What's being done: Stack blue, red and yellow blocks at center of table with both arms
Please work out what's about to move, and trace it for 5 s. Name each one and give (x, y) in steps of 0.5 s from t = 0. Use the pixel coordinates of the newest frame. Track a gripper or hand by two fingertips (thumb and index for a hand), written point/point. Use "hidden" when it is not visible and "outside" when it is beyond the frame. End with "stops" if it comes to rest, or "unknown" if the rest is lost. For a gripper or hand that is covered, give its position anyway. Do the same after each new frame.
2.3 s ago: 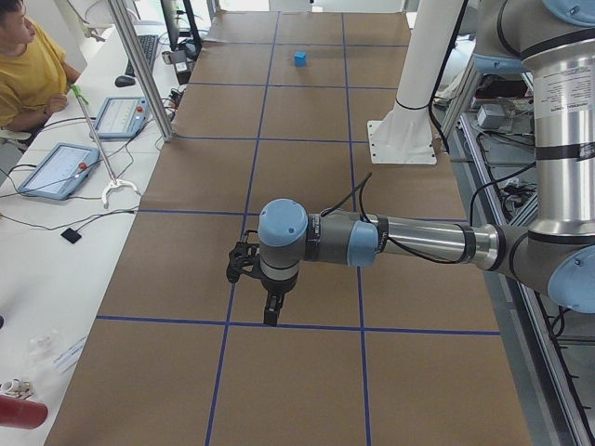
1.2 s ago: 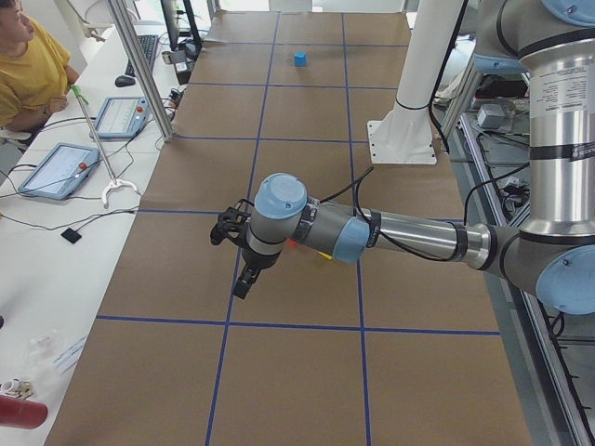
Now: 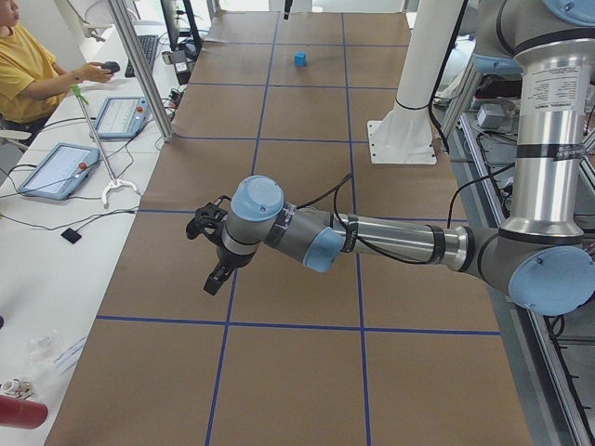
blue block: (300, 59) (300, 59) (300, 59) (300, 59) (299, 59) (292, 79) (285, 103) (277, 127) (279, 133) (283, 135) (284, 136)
black computer mouse: (110, 67) (86, 63) (62, 59) (51, 58) (51, 60) (51, 57) stops
hand on the left: (102, 65)/(113, 72) (79, 63)/(90, 70) (56, 61)/(67, 69) (46, 61)/(56, 70) (47, 64)/(58, 72) (46, 62)/(54, 67) (45, 59)/(50, 62) (43, 56)/(45, 56) stops
robot's right gripper: (285, 21)/(287, 14) (296, 48)/(301, 39) (298, 60)/(304, 51) (297, 65)/(301, 56) (297, 64)/(299, 59) (285, 71)/(283, 65) (278, 96)/(276, 90) (274, 132)/(273, 126) (280, 141)/(280, 133) (280, 139)/(280, 131) (271, 125)/(272, 113)

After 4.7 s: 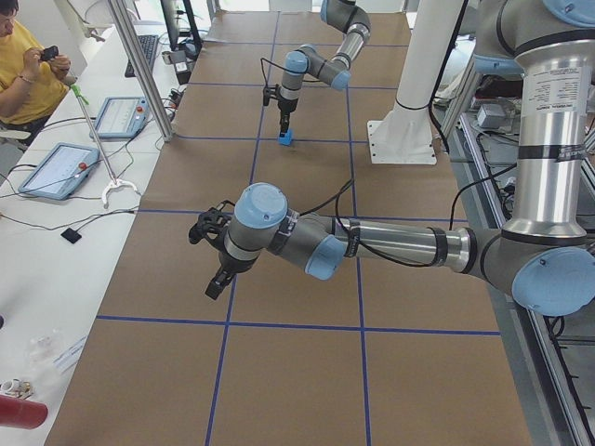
red block: hidden hidden hidden (294, 236) (294, 236) (294, 236) (294, 233) (293, 226) (279, 184) (268, 143) (273, 136)
black computer mouse: (49, 53) (50, 56) (50, 54) (49, 51) (49, 48) (48, 45) (47, 44) (47, 44) (47, 44) (48, 43) (49, 39)
hand on the left: (40, 54)/(43, 50) (41, 56)/(44, 52) (39, 54)/(40, 50) (37, 53)/(35, 48) (34, 54)/(27, 51) (31, 56)/(19, 53) (30, 58)/(16, 55) (31, 61)/(18, 57) (22, 88)/(17, 89) (14, 114)/(17, 121) (19, 123)/(21, 131)
hand on the right: (50, 63)/(54, 56) (51, 66)/(57, 55) (50, 64)/(56, 54) (49, 61)/(55, 54) (48, 58)/(53, 51) (47, 55)/(50, 47) (46, 53)/(49, 46) (46, 53)/(49, 46) (45, 53)/(49, 46) (45, 52)/(49, 45) (46, 48)/(50, 40)
robot's left gripper: (214, 293)/(236, 266) (214, 290)/(235, 263) (223, 269)/(239, 243) (249, 241)/(264, 219) (270, 232)/(285, 213) (278, 234)/(293, 216) (285, 240)/(299, 223) (287, 232)/(296, 222) (271, 190)/(279, 181) (263, 143)/(269, 134) (274, 130)/(279, 122)
robot's right gripper: (279, 137)/(279, 127) (262, 115)/(263, 103) (246, 69)/(246, 59) (257, 33)/(254, 24) (270, 12)/(266, 4) (272, 10)/(268, 2) (272, 10)/(268, 2) (272, 10)/(268, 2) (275, 12)/(272, 4) (283, 15)/(280, 7) (283, 16)/(281, 7)

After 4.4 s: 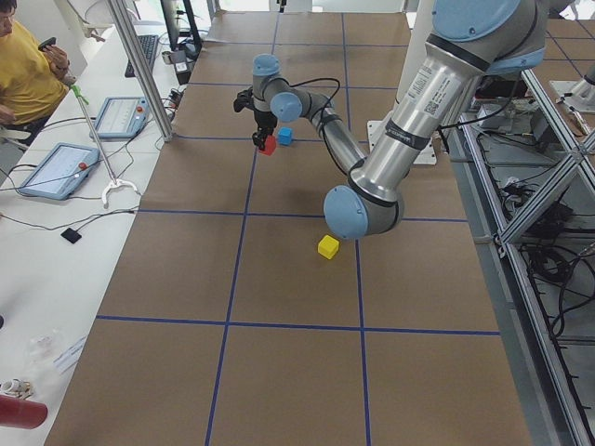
red block: (267, 145) (272, 138) (278, 130) (282, 125) stops
black computer mouse: (47, 44) (49, 40) (50, 36) (51, 33) (51, 36) (63, 44) (76, 54) (88, 62) (96, 67) (104, 72) (110, 76)
hand on the left: (13, 112)/(16, 119) (18, 121)/(20, 129) (23, 129)/(25, 139) (26, 122)/(24, 130) (22, 68)/(7, 68) (28, 65)/(20, 67) (35, 70)/(37, 74) (42, 75)/(49, 80) (47, 80)/(55, 86) (52, 85)/(60, 91) (55, 89)/(63, 95)
hand on the right: (45, 53)/(48, 46) (46, 49)/(49, 41) (47, 44)/(50, 36) (48, 41)/(51, 33) (48, 43)/(52, 36) (59, 50)/(66, 43) (71, 56)/(83, 51) (81, 62)/(96, 58) (89, 68)/(103, 62) (96, 73)/(111, 67) (101, 77)/(115, 70)
robot's left gripper: (262, 150)/(269, 141) (272, 130)/(277, 122) (278, 130)/(283, 123) (278, 131)/(283, 123) (278, 131)/(285, 119) (277, 128)/(285, 114) (276, 154)/(290, 141) (297, 218)/(313, 201) (313, 244)/(325, 224) (321, 246)/(332, 227) (318, 249)/(331, 230)

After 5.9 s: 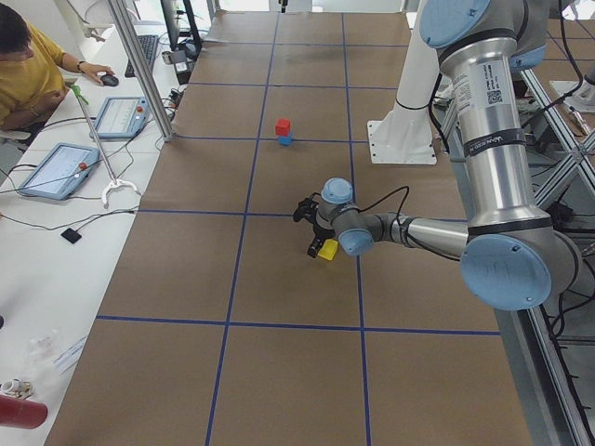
yellow block: (327, 249) (319, 227) (311, 206) (300, 173) (287, 136) (280, 112) (282, 114) stops
black computer mouse: (109, 80) (114, 81) (120, 82) stops
robot's left gripper: (312, 257)/(324, 240) (315, 252)/(322, 242) (305, 220)/(312, 210) (279, 159)/(285, 151) (265, 124)/(270, 116) (271, 118)/(276, 111) (275, 120)/(281, 113) stops

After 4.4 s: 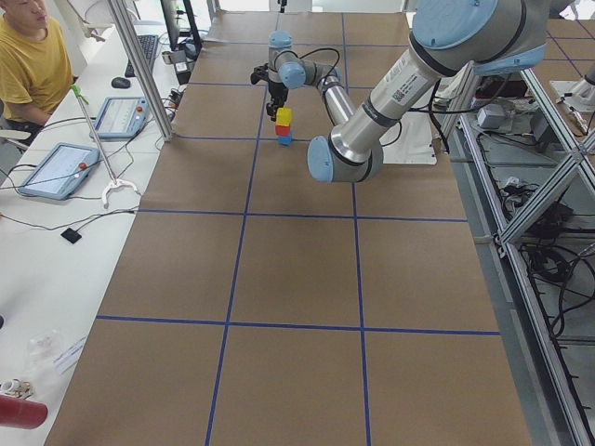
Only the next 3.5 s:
robot's left gripper: (274, 122)/(280, 115) (274, 122)/(280, 115) (271, 121)/(280, 109) (263, 120)/(274, 107) (242, 158)/(261, 145) (242, 249)/(262, 227) (265, 330)/(278, 297) (279, 342)/(286, 306)
robot's right gripper: (282, 15)/(280, 7) (282, 15)/(280, 7) (282, 16)/(280, 7) (283, 16)/(281, 8) (284, 17)/(282, 9) (286, 12)/(284, 4) (294, 7)/outside (297, 7)/outside

